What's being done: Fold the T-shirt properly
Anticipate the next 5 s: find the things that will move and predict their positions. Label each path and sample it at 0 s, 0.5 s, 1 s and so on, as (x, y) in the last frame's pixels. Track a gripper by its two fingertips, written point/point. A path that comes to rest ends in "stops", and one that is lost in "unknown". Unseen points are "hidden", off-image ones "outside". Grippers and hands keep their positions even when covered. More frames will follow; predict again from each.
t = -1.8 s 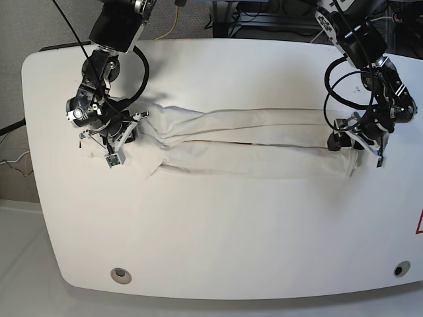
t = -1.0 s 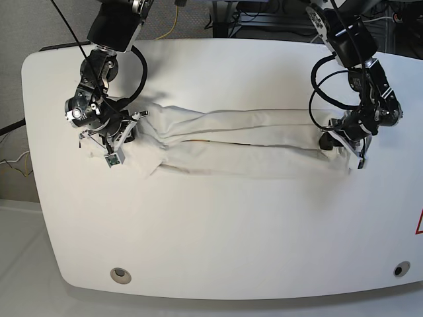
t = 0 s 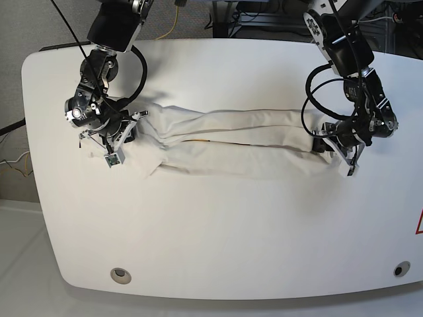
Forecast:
white T-shirt: (213, 141) (203, 141) (192, 142) (183, 142) (174, 141) (169, 140) stops
robot's left gripper: (317, 151)/(315, 151) (302, 167)/(300, 167) (264, 172)/(262, 171) (223, 168)/(221, 166) (185, 152)/(184, 151) (188, 152)/(186, 150) (187, 152)/(186, 150) (194, 159)/(176, 145) (181, 153)/(160, 130) (176, 151)/(156, 127) (181, 154)/(160, 131)

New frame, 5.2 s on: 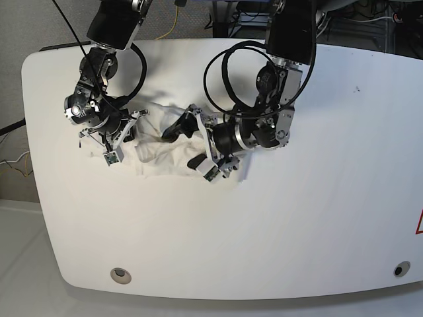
white T-shirt: (171, 139) (170, 138) (170, 137) (170, 136) (171, 135) (172, 134) (170, 131) (168, 126) stops
robot's left gripper: (187, 164)/(165, 140) (203, 180)/(178, 155) (210, 163)/(187, 138) (210, 148)/(188, 127) (205, 128)/(204, 127) (213, 130)/(212, 129) (217, 130)/(216, 129) stops
robot's right gripper: (131, 129)/(131, 129) (132, 129)/(131, 129) (131, 129)/(131, 129) (132, 129)/(131, 129) (132, 129)/(131, 129) (132, 129)/(131, 129) (130, 127)/(123, 129) (131, 120)/(101, 129) (111, 128)/(80, 134) (88, 131)/(58, 129) (77, 122)/(50, 113)

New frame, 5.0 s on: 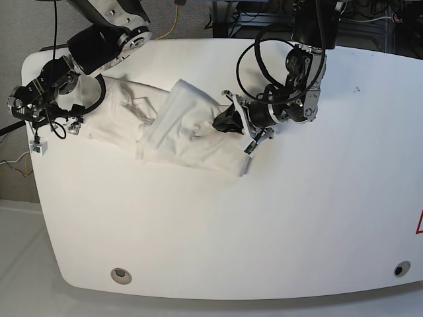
white T-shirt: (167, 125) (167, 125) (168, 128) (169, 129) (170, 129) (172, 130) (174, 130) (177, 132) (180, 135) (184, 139) (188, 142)
robot's right gripper: (77, 122)/(50, 113) (94, 116)/(71, 104) (100, 125)/(80, 114) (102, 124)/(81, 113) (111, 129)/(91, 117) (115, 124)/(110, 121) (116, 124)/(113, 123) (113, 126)/(110, 125) (126, 144)/(123, 144) (127, 159)/(124, 159) (137, 169)/(133, 169)

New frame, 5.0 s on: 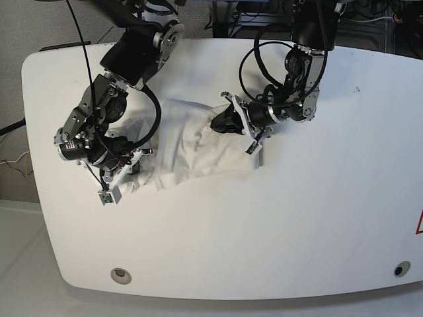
white T-shirt: (188, 142) (200, 148) (208, 149) (213, 149) (219, 146) (225, 143) (225, 144) (225, 144) (226, 147) (230, 152) (229, 152)
robot's left gripper: (217, 130)/(216, 129) (219, 133)/(218, 132) (222, 134)/(221, 133) (222, 134)/(221, 133) (221, 134)/(220, 133) (221, 134)/(220, 133) (221, 134)/(220, 133) (221, 134)/(220, 134) (232, 143)/(231, 142) (246, 155)/(245, 154) (245, 157)/(244, 157)
robot's right gripper: (137, 169)/(133, 169) (156, 183)/(153, 184) (174, 178)/(171, 179) (191, 175)/(188, 177) (219, 161)/(216, 163) (226, 154)/(223, 156) (240, 141)/(210, 168) (241, 141)/(209, 169) (228, 150)/(196, 176) stops

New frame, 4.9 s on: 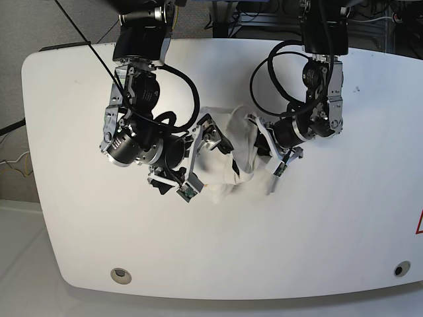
robot's left gripper: (245, 156)/(244, 155) (245, 159)/(244, 158) (240, 166)/(239, 166) (238, 164)/(237, 164) (237, 156)/(236, 155) (242, 156)/(233, 150) (259, 164)/(242, 156) (259, 164)/(242, 156) (292, 178)/(273, 170) (305, 189)/(286, 182) (264, 197)/(244, 184)
robot's right gripper: (228, 150)/(196, 176) (228, 150)/(196, 176) (228, 149)/(196, 175) (228, 146)/(196, 171) (227, 146)/(196, 171) (226, 146)/(194, 171) (226, 146)/(194, 171) (225, 146)/(194, 171) (226, 147)/(194, 172) (227, 147)/(196, 170) (216, 149)/(185, 171)

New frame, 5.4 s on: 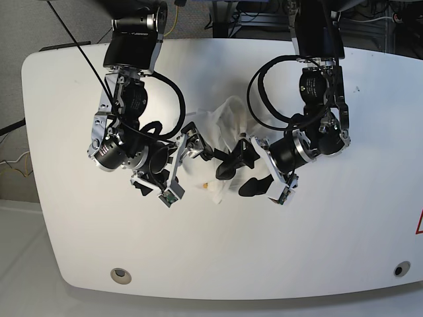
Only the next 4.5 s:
robot's left gripper: (241, 193)/(222, 179) (227, 195)/(208, 178) (196, 181)/(192, 176) (196, 161)/(195, 160) (216, 145)/(216, 144) (245, 149)/(244, 148) (244, 151)/(243, 151) (220, 158)/(219, 158) (210, 161)/(209, 160) (224, 160)/(223, 159)
robot's right gripper: (208, 156)/(176, 178) (179, 170)/(145, 186) (140, 176)/(132, 180) (138, 173)/(135, 175) (138, 173)/(136, 173) (139, 169)/(137, 170) (146, 158)/(143, 159) (161, 153)/(159, 154) (185, 146)/(183, 147) (206, 146)/(205, 147)

